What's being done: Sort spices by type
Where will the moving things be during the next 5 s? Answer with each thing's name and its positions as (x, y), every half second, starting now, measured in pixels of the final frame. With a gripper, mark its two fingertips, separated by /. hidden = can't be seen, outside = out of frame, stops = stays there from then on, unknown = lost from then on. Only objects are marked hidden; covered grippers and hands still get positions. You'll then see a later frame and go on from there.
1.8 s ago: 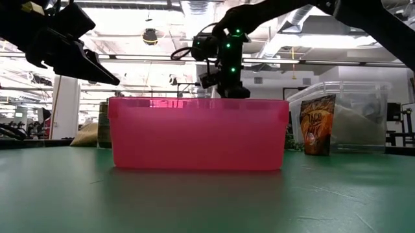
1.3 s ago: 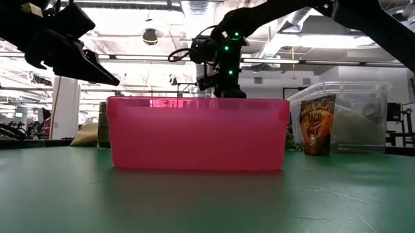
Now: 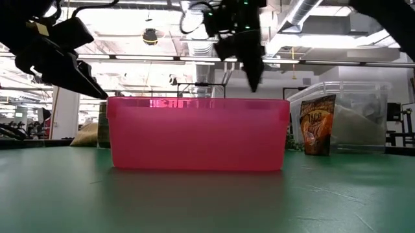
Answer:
orange taco seasoning pouch: (317, 125) (317, 125) (317, 125) (301, 114) (234, 73) (210, 90) (206, 104) (215, 118) (217, 122) stops
robot's left gripper: (108, 96)/(101, 95) (112, 90)/(106, 88) (115, 86)/(109, 83) (115, 85)/(110, 83) (115, 75)/(114, 73) (113, 79)/(112, 77) (108, 85)/(106, 82) (107, 86)/(105, 82) (114, 74)/(113, 71) (118, 85)/(120, 84) (119, 99)/(122, 99)
robot's right gripper: (251, 88)/(254, 93) (285, 79)/(294, 86) (313, 107)/(322, 109) (310, 109)/(311, 109) (239, 55)/(239, 55) (212, 84)/(212, 85) (208, 98)/(208, 99) (217, 101)/(217, 101) (211, 91)/(210, 95) (210, 84)/(209, 88) (218, 34)/(217, 41)

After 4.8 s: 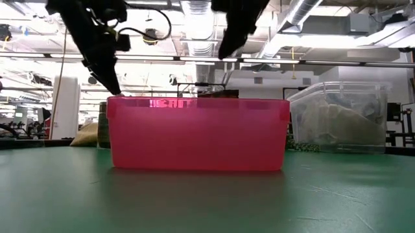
gold-lidded spice jar: (108, 124) (108, 124) (105, 115) (108, 93) (121, 50) (158, 38) (166, 76) (156, 115) stops
robot's left gripper: (118, 94)/(120, 94) (116, 109)/(119, 109) (115, 125)/(115, 124) (109, 90)/(103, 83) (134, 34)/(121, 8) (172, 39)/(151, 17) (181, 82)/(161, 73) (184, 89)/(162, 81) outside outside (15, 15)/outside
robot's right gripper: (218, 55)/(218, 60) (224, 41)/(222, 48) (226, 49)/(224, 56) (226, 48)/(225, 55) (232, 65)/(234, 70) (260, 41)/(260, 47) (270, 27)/(269, 35) (269, 24)/(267, 32) stops

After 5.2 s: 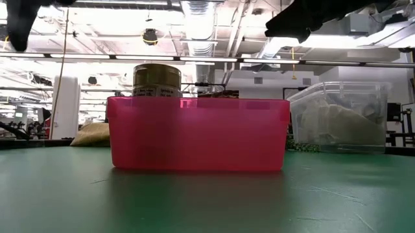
gold-lidded spice jar: hidden hidden hidden (110, 22) (209, 35) (211, 71) (210, 100) (219, 116) stops
robot's left gripper: (8, 48)/outside outside (14, 82)/outside outside (217, 32)/(207, 11) (214, 87)/(201, 79) (215, 99)/(194, 92) (174, 26)/outside (26, 52)/outside outside outside
robot's right gripper: (266, 23)/(265, 31) (266, 23)/(265, 31) (266, 23)/(265, 31) (266, 23)/(265, 31) (265, 26)/(265, 33) (265, 30)/(266, 36) stops

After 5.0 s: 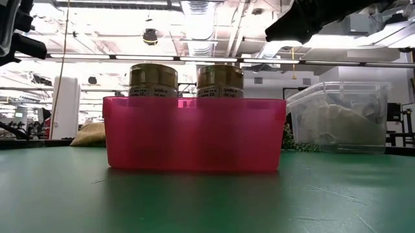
pink plastic bin: (194, 135) (194, 135) (194, 135) (194, 135) (194, 135) (189, 134) (175, 134) stops
gold-lidded spice jar: (153, 115) (153, 115) (153, 115) (166, 114) (180, 112) (185, 111) (176, 111) stops
gold-lidded spice jar: (219, 116) (219, 116) (219, 116) (224, 116) (230, 116) (231, 116) (222, 116) stops
gold-lidded spice jar: hidden hidden (71, 48) (98, 45) (128, 42) (135, 61) (129, 89) (134, 114) (137, 115) stops
robot's left gripper: outside outside (80, 54)/(27, 40) (110, 62)/(69, 58) (143, 47)/(106, 43) (152, 66)/(118, 64) (156, 81)/(111, 82) (157, 58)/(119, 59) (145, 43)/(123, 36) (136, 63)/(123, 52) (119, 85)/(104, 76)
robot's right gripper: (265, 30)/(266, 37) (265, 30)/(266, 36) (265, 30)/(266, 36) (265, 30)/(266, 36) (265, 30)/(266, 36) (265, 30)/(266, 36) (265, 30)/(266, 36) (266, 31)/(266, 37) (295, 18)/(292, 25) outside/(336, 9) (343, 19)/(337, 26)

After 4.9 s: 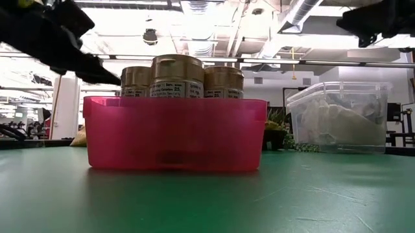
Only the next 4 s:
robot's left gripper: (123, 80)/(108, 71) (118, 85)/(101, 79) (111, 89)/(91, 85) (106, 75)/(86, 66) (105, 79)/(86, 66) stops
robot's right gripper: (344, 12)/(338, 20) (345, 40)/(339, 49) (345, 44)/(340, 53) stops

